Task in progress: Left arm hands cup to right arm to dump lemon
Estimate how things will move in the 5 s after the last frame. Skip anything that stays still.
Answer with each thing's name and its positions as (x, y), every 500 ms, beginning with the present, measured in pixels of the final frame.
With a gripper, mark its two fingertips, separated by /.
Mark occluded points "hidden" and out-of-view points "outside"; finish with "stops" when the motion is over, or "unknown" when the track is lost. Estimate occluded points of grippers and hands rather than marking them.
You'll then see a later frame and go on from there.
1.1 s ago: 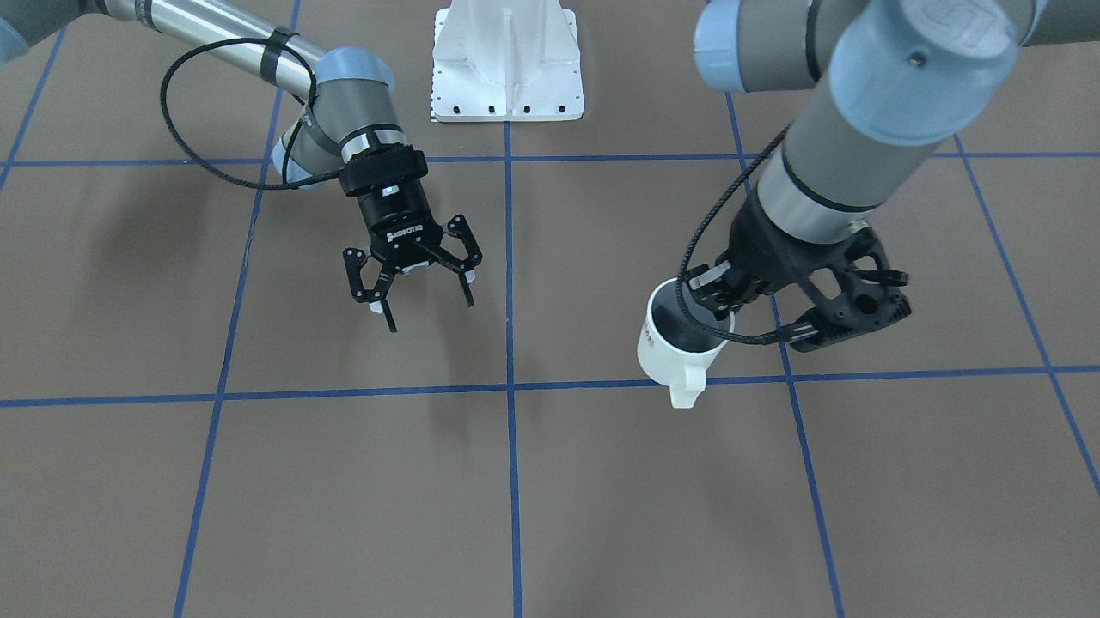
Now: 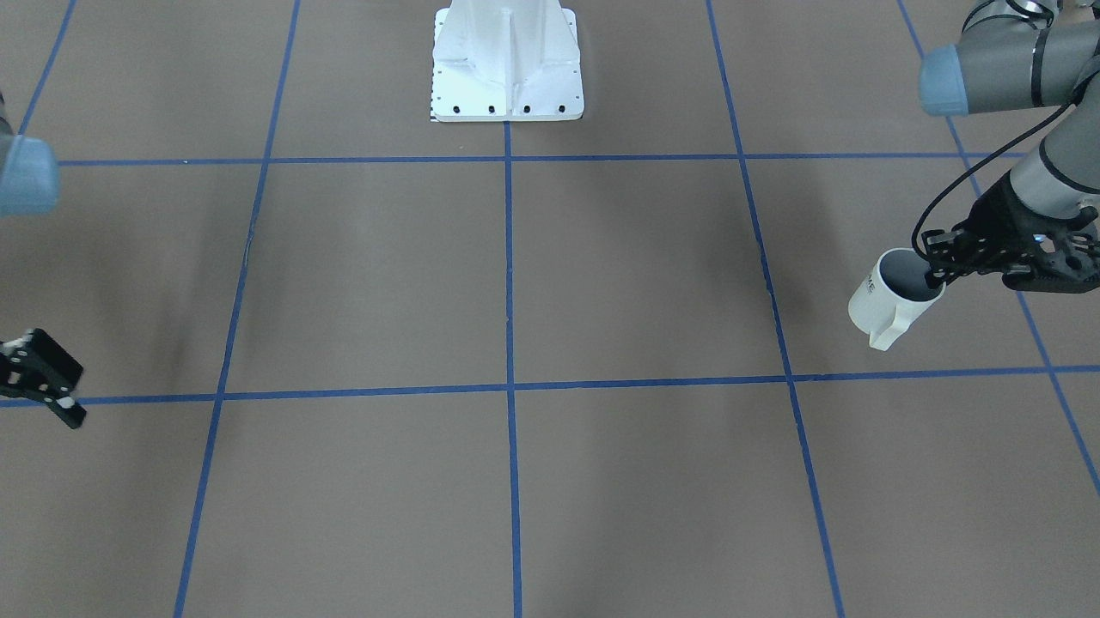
white mug: (894, 297) (905, 283) (907, 275) stops
robot's left gripper: (932, 282)/(929, 282) (952, 262)/(949, 262) (945, 258)/(943, 258) (939, 256)/(937, 255) (950, 258)/(926, 256) (1015, 249)/(956, 241) outside/(1055, 232) outside/(1087, 223) outside/(1088, 222) outside/(1090, 233) outside/(1090, 234)
robot's right gripper: (77, 420)/outside outside outside outside outside outside outside outside outside outside outside

